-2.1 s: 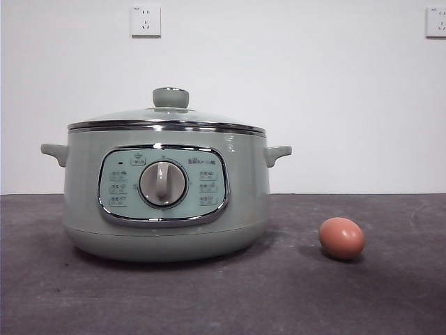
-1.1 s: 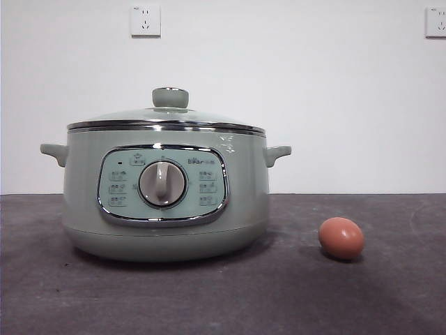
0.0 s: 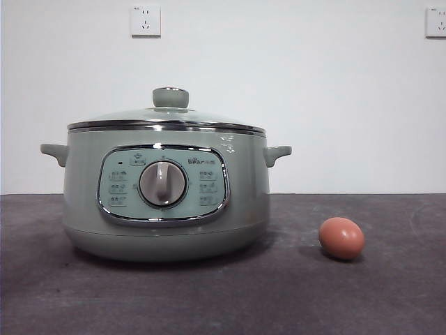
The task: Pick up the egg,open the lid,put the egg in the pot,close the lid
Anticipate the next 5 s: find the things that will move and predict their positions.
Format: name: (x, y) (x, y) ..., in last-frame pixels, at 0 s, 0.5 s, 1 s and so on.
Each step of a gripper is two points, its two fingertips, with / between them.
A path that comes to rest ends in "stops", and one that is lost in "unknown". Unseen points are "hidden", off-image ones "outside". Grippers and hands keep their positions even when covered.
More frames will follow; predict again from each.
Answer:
brown egg: (341, 238) (341, 238) (341, 238) (341, 238) (346, 226) (360, 145) (402, 48) (407, 46) (407, 44) (406, 43) (380, 43)
glass pot lid with knob: (167, 117) (167, 117) (167, 117) (167, 117) (167, 117) (167, 117) (167, 117) (167, 117) (167, 117) (167, 117) (138, 65)
left gripper: outside outside outside outside outside outside (76, 57)/(121, 18) (134, 100)/(182, 82) (152, 106)/(186, 99) (153, 105)/(183, 100) (138, 57)/(171, 56)
right gripper: outside outside (340, 168)/(409, 184) (311, 238)/(379, 239) (326, 236)/(365, 233) (339, 153)/(379, 154) (377, 54)/(421, 64) (381, 51)/(427, 61) (380, 49)/(426, 60) (380, 49)/(425, 59) (354, 48)/(396, 60)

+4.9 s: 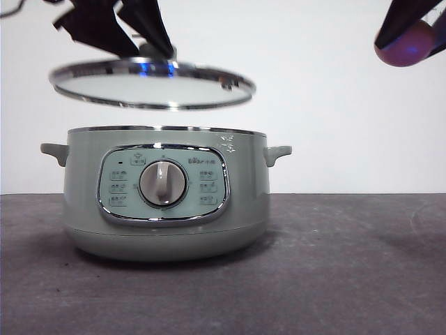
brown egg: (405, 42) (284, 47) hidden hidden hidden hidden hidden hidden hidden hidden hidden
glass pot lid with knob: (153, 82) (83, 0) (52, 0) (43, 0) (37, 0) (78, 19) (136, 69) (160, 105) (169, 117) stops
left gripper: (138, 57)/(171, 56) outside outside outside outside outside outside (149, 86)/(180, 85) (157, 105)/(186, 101) (151, 101)/(182, 96) (117, 68)/(169, 47)
right gripper: (378, 47)/(423, 59) (263, 50)/(291, 65) (166, 152)/(194, 156) (162, 192)/(194, 195) (173, 125)/(230, 129) (221, 25)/(273, 27) outside outside outside outside outside

